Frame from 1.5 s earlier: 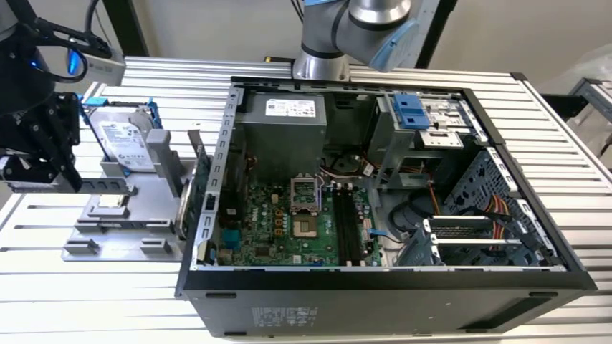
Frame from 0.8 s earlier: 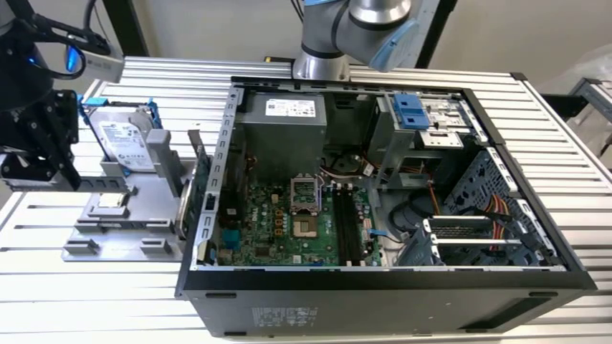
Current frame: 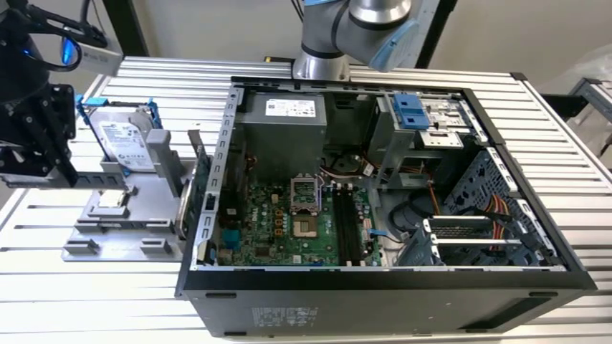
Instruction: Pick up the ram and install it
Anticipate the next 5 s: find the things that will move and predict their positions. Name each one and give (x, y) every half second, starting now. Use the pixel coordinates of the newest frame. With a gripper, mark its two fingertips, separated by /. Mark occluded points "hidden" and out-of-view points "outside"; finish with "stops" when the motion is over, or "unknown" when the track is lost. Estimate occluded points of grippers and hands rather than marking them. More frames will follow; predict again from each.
RAM stick: (65, 181) (64, 180) (64, 179) (63, 178) (62, 177) (62, 175) (61, 174) stops
gripper: (67, 182)/(67, 182) (65, 180)/(65, 180) (64, 179)/(64, 179) (64, 178)/(64, 178) (63, 178)/(63, 178) (63, 177)/(63, 177) (62, 176)/(62, 176) (61, 174)/(61, 174) (60, 173)/(60, 173) stops

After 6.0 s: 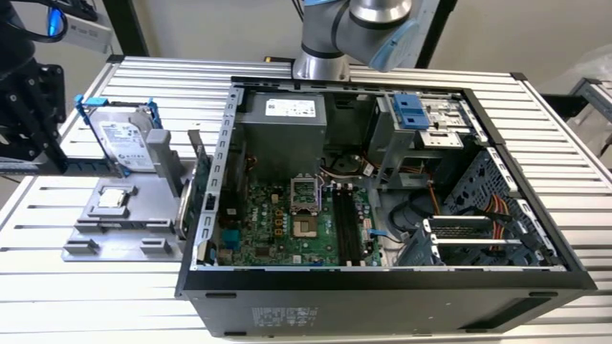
RAM stick: (59, 167) (61, 167) (62, 167) (63, 167) (65, 167) (67, 167) (70, 167) (72, 167) (75, 167) stops
gripper: (57, 169)/(57, 169) (59, 169)/(59, 169) (62, 169)/(62, 169) (64, 169)/(64, 169) (66, 169)/(66, 169) (68, 169)/(68, 169) (71, 169)/(71, 169) (73, 169)/(73, 169) (76, 169)/(76, 169) (79, 169)/(79, 169) (82, 169)/(82, 169)

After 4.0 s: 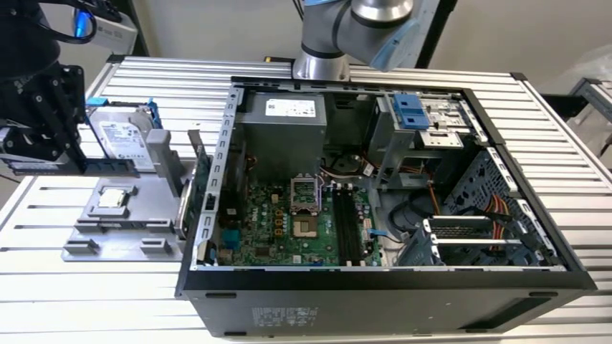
RAM stick: (75, 167) (77, 167) (79, 167) (81, 167) (84, 167) (87, 167) (89, 167) (91, 167) (93, 167) stops
gripper: (76, 169)/(76, 169) (79, 169)/(79, 169) (82, 169)/(82, 169) (84, 169)/(84, 169) (87, 169)/(87, 169) (90, 169)/(90, 169) (92, 169)/(92, 169) (94, 169)/(94, 169) (96, 169)/(96, 169) stops

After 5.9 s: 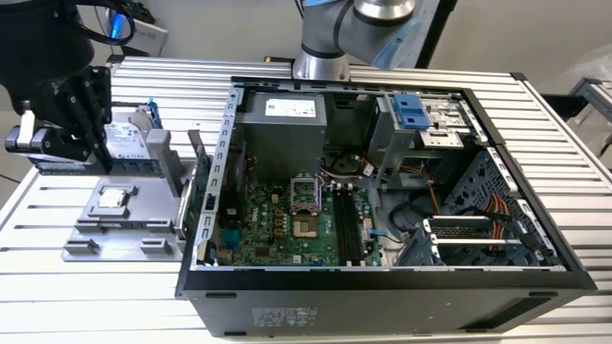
RAM stick: (99, 167) (101, 167) (103, 167) (105, 167) (106, 167) (108, 167) (109, 167) (111, 167) (113, 167) stops
gripper: (102, 169)/(102, 169) (104, 169)/(104, 169) (106, 169)/(106, 169) (107, 169)/(107, 169) (109, 169)/(109, 169) (110, 169)/(110, 169) (112, 169)/(112, 169) (113, 169)/(113, 169) (114, 169)/(114, 169) stops

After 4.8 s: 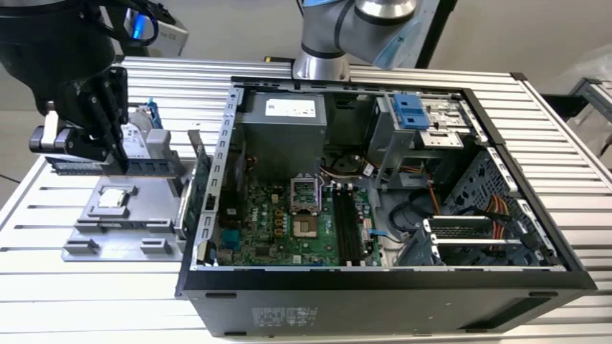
RAM stick: (117, 167) (118, 167) (120, 167) (121, 167) (121, 167) (123, 167) (124, 167) (126, 167) (128, 167) stops
gripper: (118, 169)/(118, 169) (120, 169)/(120, 169) (121, 169)/(121, 169) (123, 169)/(123, 169) (125, 169)/(125, 169) (126, 169)/(126, 169) (128, 169)/(128, 169) (129, 169)/(129, 169) (131, 169)/(131, 169) stops

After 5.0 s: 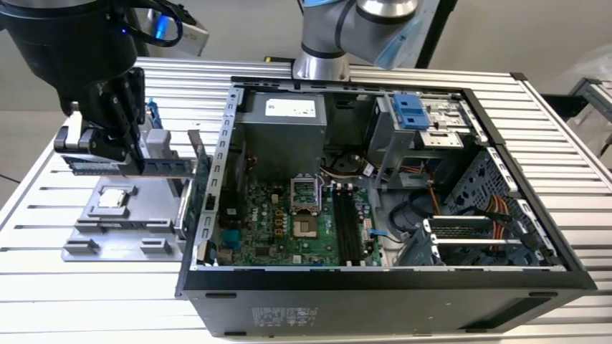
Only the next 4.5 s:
RAM stick: (131, 167) (132, 167) (134, 167) (136, 167) (138, 167) (139, 167) (141, 167) (143, 167) stops
gripper: (134, 169)/(134, 169) (136, 169)/(136, 169) (137, 169)/(137, 169) (139, 169)/(139, 169) (141, 169)/(141, 169) (142, 169)/(142, 169) (144, 169)/(144, 169) (147, 169)/(147, 169) stops

